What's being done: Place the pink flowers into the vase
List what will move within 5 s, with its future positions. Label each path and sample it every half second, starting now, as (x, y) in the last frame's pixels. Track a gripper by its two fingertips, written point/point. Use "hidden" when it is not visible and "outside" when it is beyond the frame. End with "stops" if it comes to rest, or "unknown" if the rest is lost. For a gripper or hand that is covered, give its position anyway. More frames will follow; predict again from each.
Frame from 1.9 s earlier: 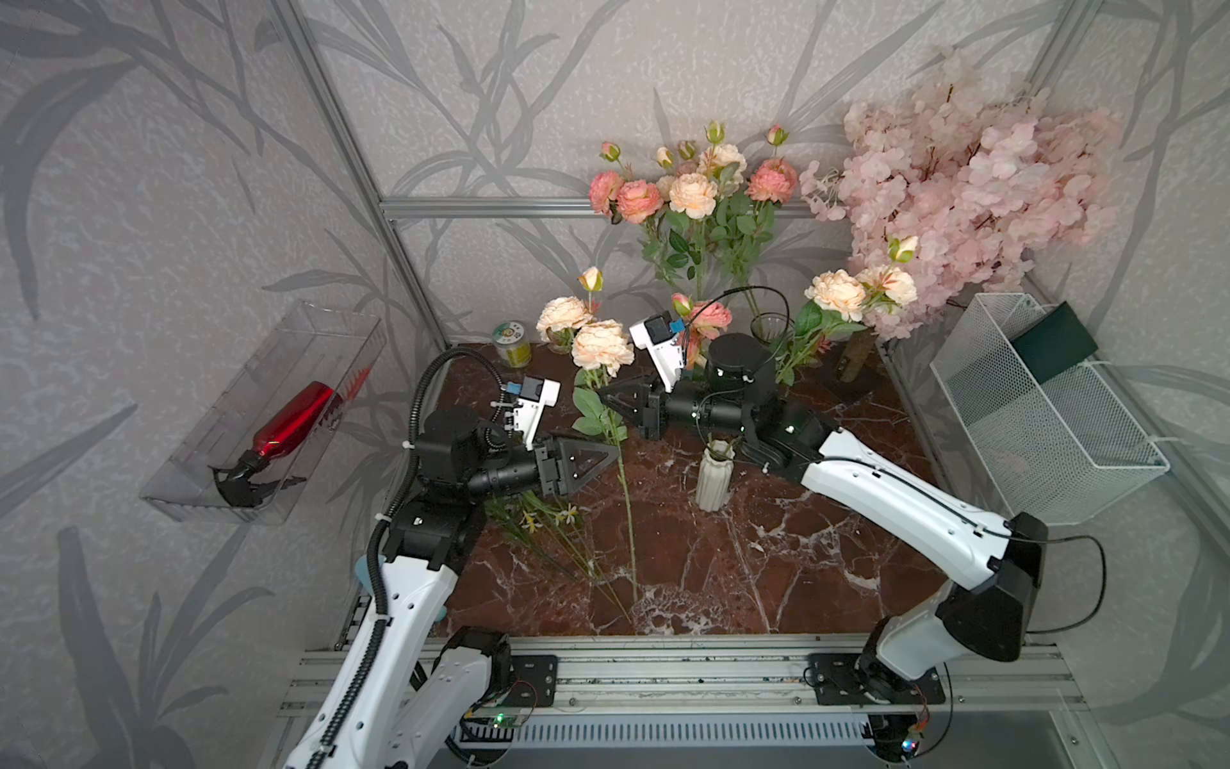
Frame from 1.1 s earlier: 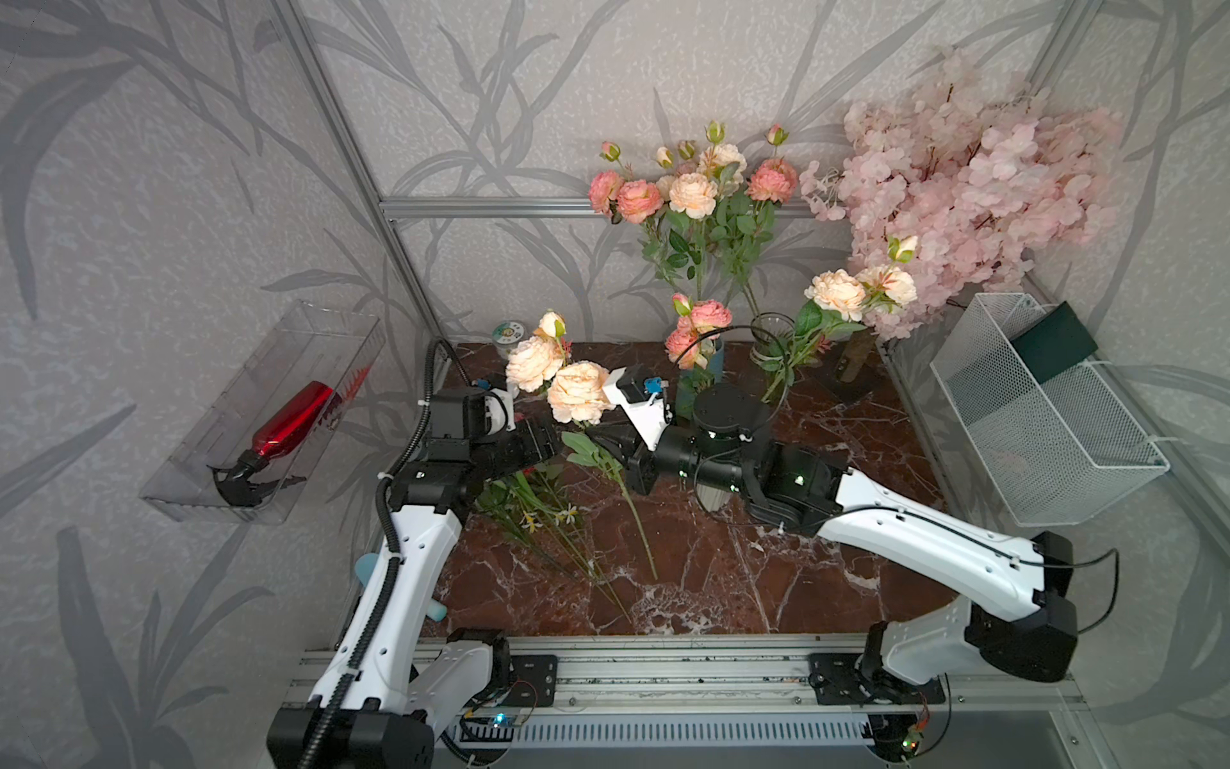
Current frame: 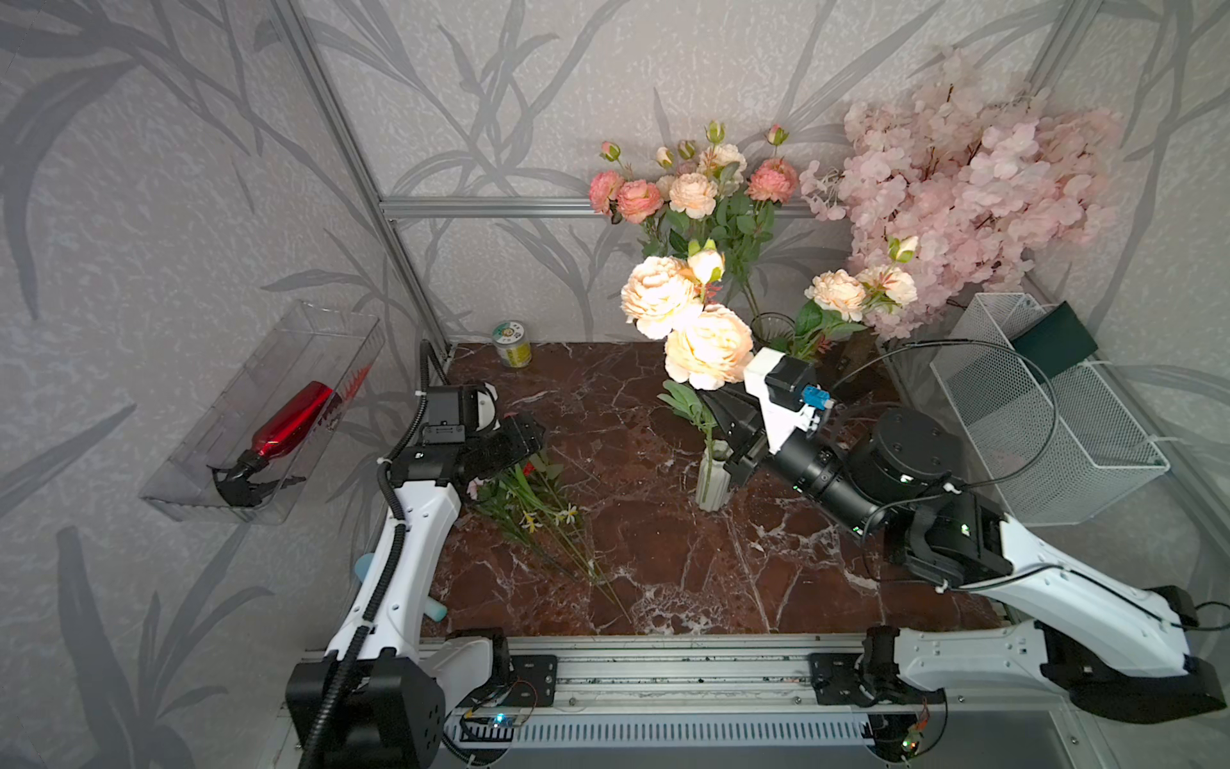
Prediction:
pale peach rose stem: (692, 344) (792, 308) (794, 305) (791, 304) (759, 306) (753, 298) (771, 289) (773, 293) (771, 299) (755, 313) (745, 328)
right gripper: (703, 388)/(698, 396) (778, 360)/(771, 365) (781, 357)/(773, 363) (779, 356)/(771, 362) (760, 354)/(752, 360) (755, 339)/(747, 344) (763, 329)/(756, 335) (765, 329)/(758, 335) (764, 331)/(757, 336) (754, 341)/(746, 347) (748, 355)/(740, 361)

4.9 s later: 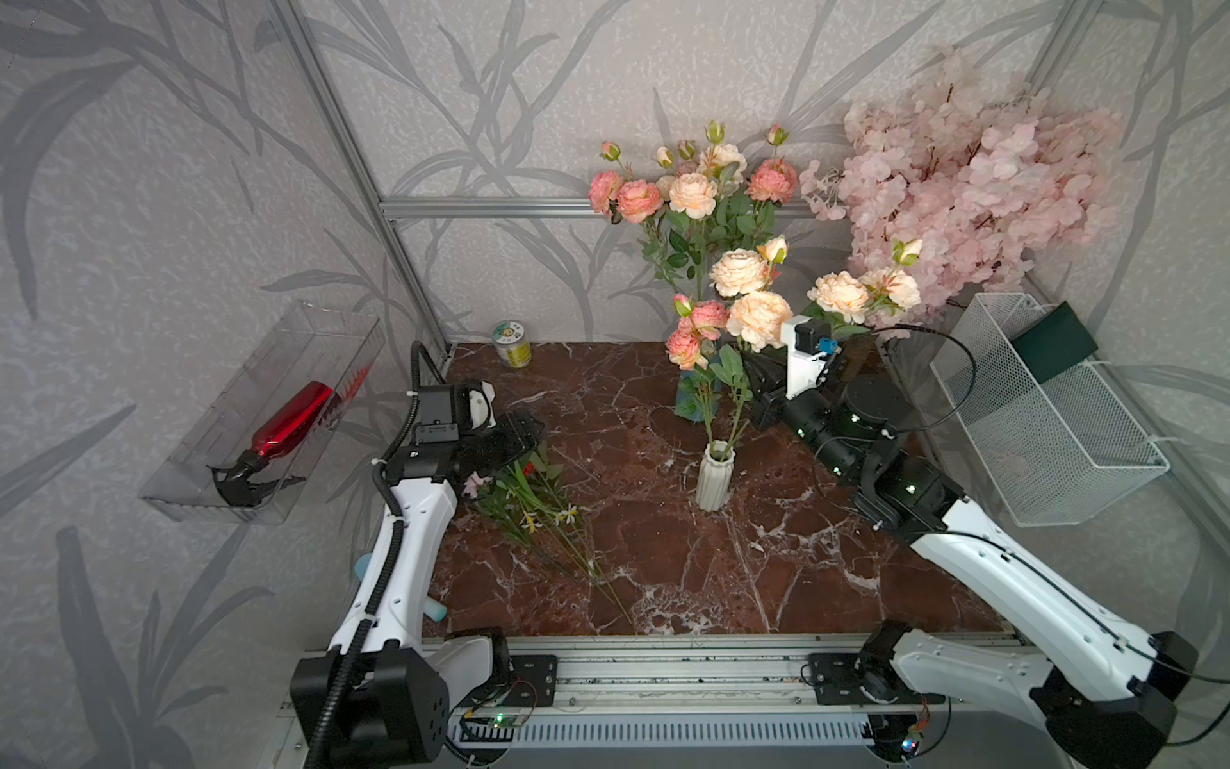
pale peach rose stem: (746, 327) (744, 334) (744, 338) (740, 342) (737, 350) (736, 355) (726, 351) (715, 346) stops
coral pink rose stem: (698, 348) (696, 353) (680, 368) (673, 380) (675, 385) (678, 401) (677, 406) (673, 394) stops
pale peach rose stem: (840, 319) (843, 319) (813, 301) (788, 293) (793, 296) (811, 305) (815, 306) (794, 294) stops
right gripper: (748, 354)/(740, 360) (748, 359)/(740, 365) (746, 361)/(738, 367) (744, 367)/(736, 373) (740, 374)/(732, 380) (738, 377)/(730, 383) (729, 375)/(721, 380) (719, 371)/(711, 377) stops

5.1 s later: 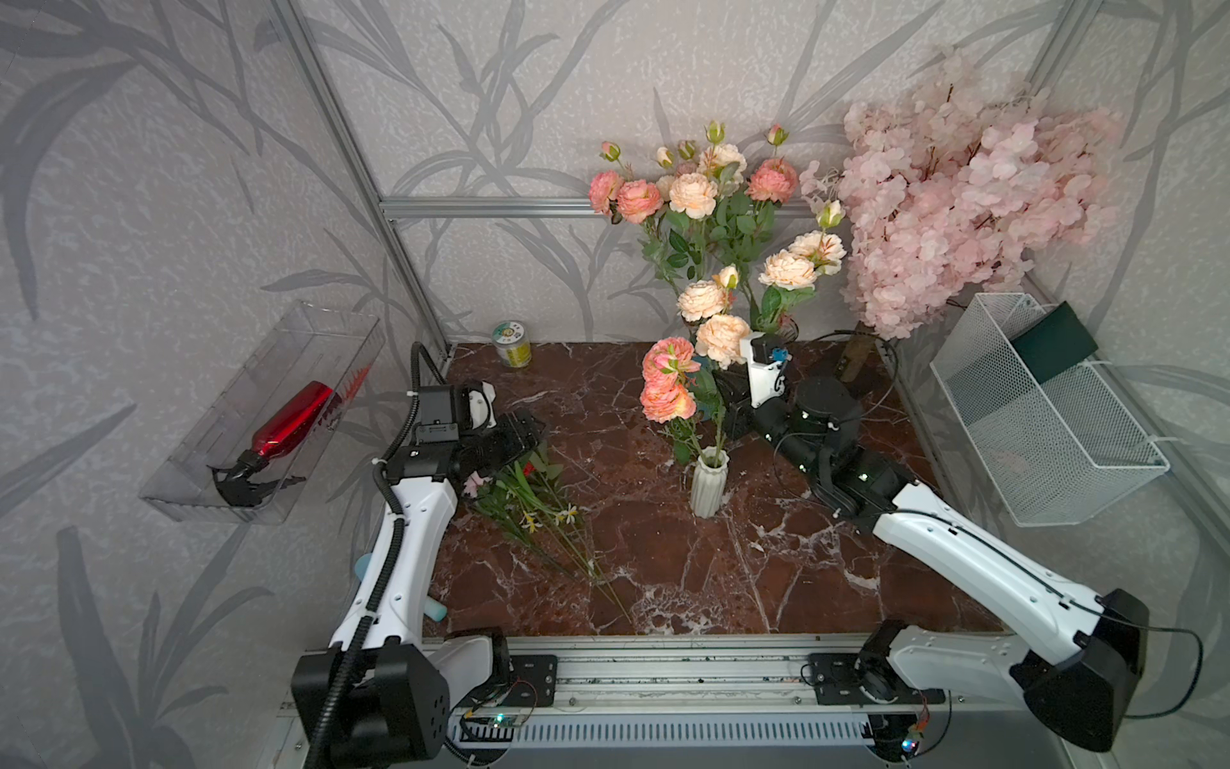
bunch of mixed flowers: (521, 494) (521, 494) (521, 494) (521, 494) (521, 494) (521, 494) (521, 494) (524, 491) (547, 457) (564, 444) (557, 446)
left gripper: (544, 427)/(542, 440) (544, 427)/(542, 440) (544, 427)/(542, 440) (539, 428)/(537, 442) (528, 441)/(528, 455) (506, 476)/(505, 491) (485, 491)/(483, 507) (486, 493)/(482, 510) (517, 462)/(512, 479) (536, 449)/(529, 466) (510, 469)/(505, 486)
right gripper: (725, 367)/(707, 379) (728, 367)/(705, 383) (734, 367)/(711, 383) (750, 385)/(726, 398) (780, 410)/(757, 422) (780, 441)/(757, 453) (788, 461)/(765, 472) (797, 462)/(775, 473) (799, 458)/(778, 470) stops

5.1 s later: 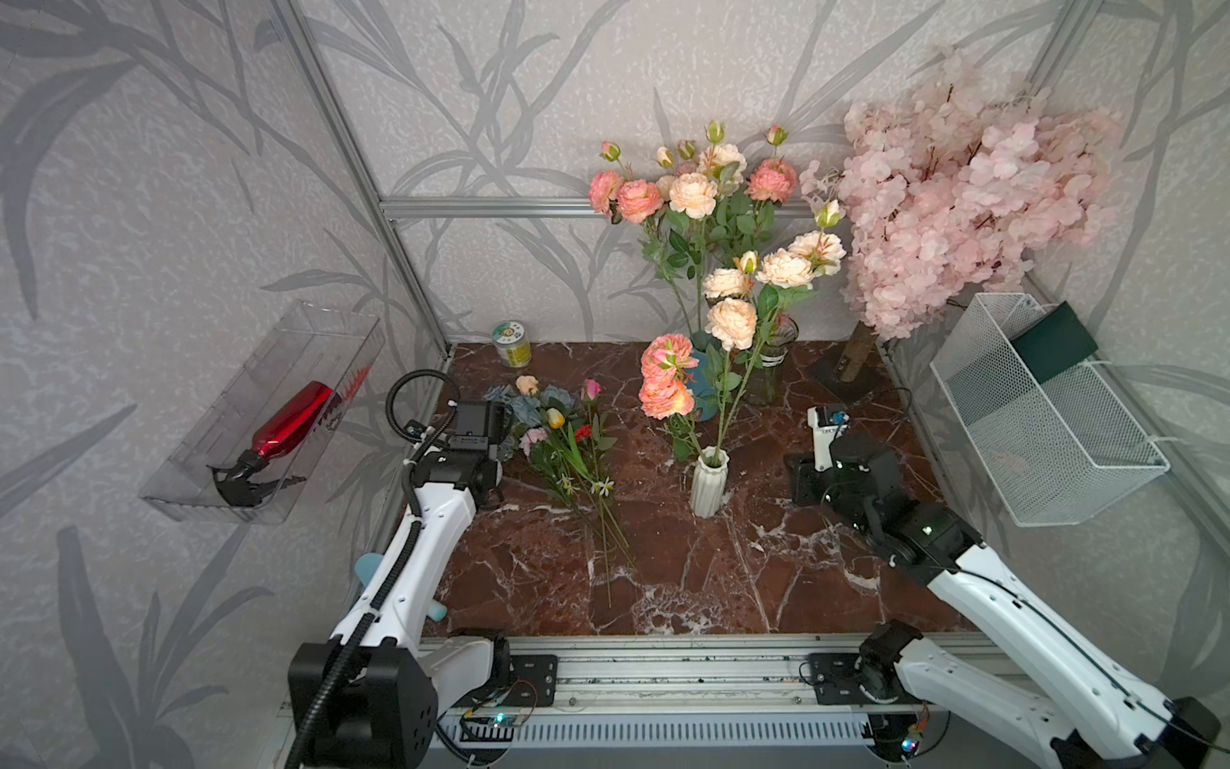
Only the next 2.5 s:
left gripper: (504, 473)/(500, 490) (482, 488)/(475, 500) (460, 472)/(480, 473) (443, 452)/(487, 446) (463, 419)/(505, 419) (463, 419)/(505, 419)
right gripper: (805, 452)/(784, 461) (823, 423)/(801, 433) (818, 445)/(795, 453) (815, 461)/(790, 468) (818, 446)/(793, 452) (815, 448)/(790, 454)

